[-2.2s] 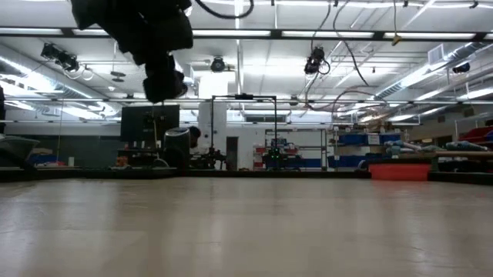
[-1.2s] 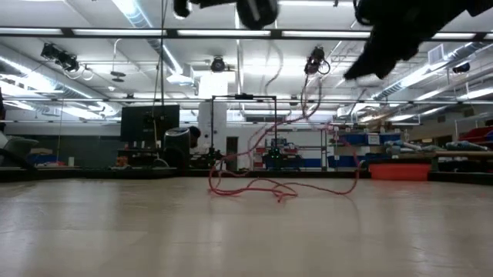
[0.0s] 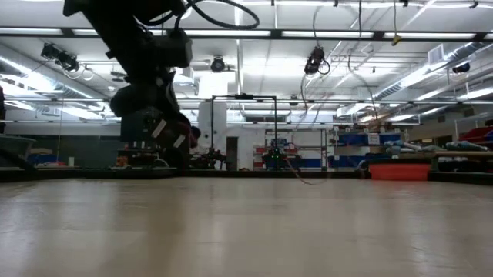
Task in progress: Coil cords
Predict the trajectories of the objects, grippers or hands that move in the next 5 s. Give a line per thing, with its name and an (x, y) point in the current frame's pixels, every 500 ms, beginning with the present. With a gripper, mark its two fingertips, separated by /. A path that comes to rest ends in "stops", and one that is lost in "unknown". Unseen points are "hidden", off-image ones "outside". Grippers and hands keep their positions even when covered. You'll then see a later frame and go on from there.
red cord: (316, 108) (321, 109) (335, 156) (330, 162) (322, 156) (317, 149) (311, 128) (308, 92) (324, 108) (312, 85) (333, 49)
black spool: (171, 135) (198, 71) (241, 26) (275, 4) (258, 22) (218, 59) (193, 92) (183, 129) (183, 127) (187, 86) (176, 95)
robot's left gripper: (178, 116)/(178, 116) (194, 53)/(195, 54) (233, 8)/(234, 8) outside (260, 3)/(261, 2) (209, 43)/(210, 43) (196, 73)/(196, 73) (192, 112)/(191, 113) (191, 109)/(190, 110) (189, 72)/(190, 72) (179, 84)/(179, 85)
robot's right gripper: outside outside (355, 47)/(355, 47) (336, 111)/(336, 111) (336, 107)/(336, 108) outside outside outside outside outside outside

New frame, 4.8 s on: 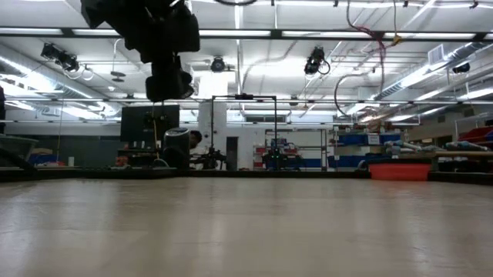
red cord: (339, 62) (324, 31) (328, 33) (324, 32) (288, 19) (280, 22) (293, 29) (330, 41) (356, 68) (342, 114) (342, 133)
black spool: (177, 86) (173, 108) (173, 103) (172, 99) (169, 101) (163, 110) (159, 122) (159, 134) (175, 128) (208, 100) (217, 74)
robot's left gripper: (182, 73)/(182, 74) (182, 93)/(181, 93) (181, 93)/(181, 94) (176, 82)/(176, 83) (174, 87)/(174, 88) (169, 95)/(169, 96) (162, 111)/(162, 112) (166, 119)/(165, 120) (172, 116)/(172, 117) (209, 85)/(209, 86) (223, 49)/(223, 49)

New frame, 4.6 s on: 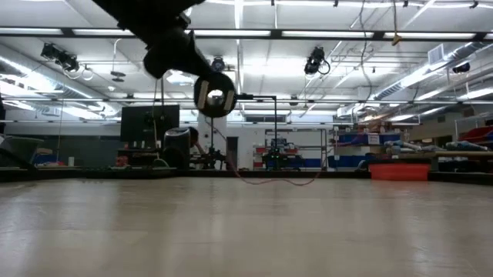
red cord: (339, 123) (343, 136) (347, 149) (350, 162) (364, 170) (370, 175) (370, 175) (370, 173) (370, 163) (367, 156) (363, 153)
black spool: (215, 95) (218, 68) (221, 42) (223, 15) (223, 11) (222, 9) (221, 9) (219, 12) (218, 28) (223, 42) (234, 52)
robot's left gripper: (216, 77)/(216, 77) (221, 41)/(221, 41) (219, 2)/(220, 3) outside outside outside outside outside (211, 6)/(211, 7) (215, 42)/(215, 42) (242, 47)/(242, 48)
robot's right gripper: outside outside (373, 53)/(373, 53) (483, 122)/(458, 141) (369, 94)/(361, 105) (353, 163)/(347, 160) (345, 167)/(342, 165) (351, 163)/(351, 163) (344, 97)/(344, 97) outside outside

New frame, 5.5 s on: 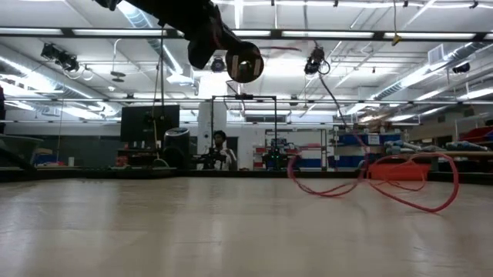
red cord: (358, 150) (339, 142) (335, 142) (345, 136) (359, 135) (362, 135) (362, 136) (362, 138) (364, 140) (367, 144) (369, 149)
black spool: (244, 62) (230, 87) (206, 102) (208, 107) (204, 111) (181, 117) (170, 120) (163, 122) (170, 124) (195, 117) (217, 87)
robot's left gripper: (243, 47)/(243, 48) (231, 72)/(231, 73) (211, 88)/(211, 89) (212, 93)/(212, 93) (210, 98)/(209, 98) (186, 102)/(186, 103) (174, 103)/(174, 103) (170, 103)/(170, 103) (166, 112)/(166, 112) (206, 102)/(206, 102) (222, 71)/(222, 71)
robot's right gripper: outside outside outside outside outside outside outside (379, 16)/(379, 16) (388, 36)/(388, 36) (393, 46)/(393, 46) (401, 63)/(401, 63)

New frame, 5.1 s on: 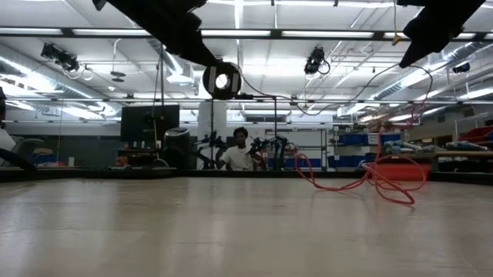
red cord: (370, 150) (370, 150) (370, 151) (367, 155) (356, 158) (344, 153) (337, 144) (333, 140) (332, 138) (335, 135) (335, 135)
black spool: (222, 81) (214, 77) (224, 44) (223, 42) (217, 51) (214, 71) (221, 86) (233, 86) (239, 93) (245, 112) (253, 113)
robot's left gripper: (220, 69)/(220, 69) (205, 83)/(205, 83) (218, 34)/(218, 34) (216, 34)/(216, 34) (203, 44)/(203, 44) (203, 71)/(203, 71) (212, 79)/(212, 79) (228, 79)/(229, 79) (229, 90)/(229, 90) (236, 111)/(236, 111) (247, 106)/(247, 105)
robot's right gripper: (402, 64)/(402, 64) (408, 59)/(408, 59) (409, 76)/(409, 76) (394, 92)/(394, 92) (343, 91)/(343, 91) (299, 63)/(299, 63) (288, 17)/(288, 17) outside outside outside outside

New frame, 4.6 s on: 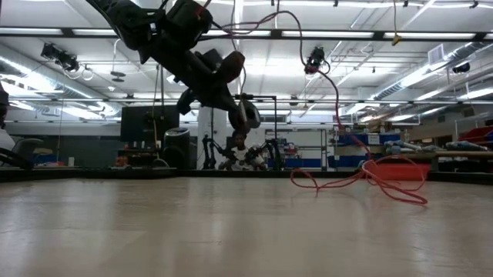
red cord: (335, 135) (335, 135) (336, 131) (339, 131) (340, 131) (343, 131) (343, 127) (343, 127) (346, 127) (345, 128) (343, 130)
black spool: (246, 115) (254, 113) (264, 100) (278, 73) (281, 68) (286, 53) (288, 46) (285, 54) (271, 70) (254, 80) (243, 79)
robot's left gripper: (237, 111)/(238, 111) (249, 104)/(250, 103) (260, 91)/(260, 91) (272, 64)/(272, 64) (273, 61)/(273, 61) (277, 49)/(277, 49) (279, 42)/(279, 42) (275, 52)/(275, 51) (263, 63)/(264, 63) (232, 83)/(232, 83) (231, 76)/(231, 76)
robot's right gripper: outside outside outside outside outside (310, 5)/(310, 5) outside outside outside outside outside

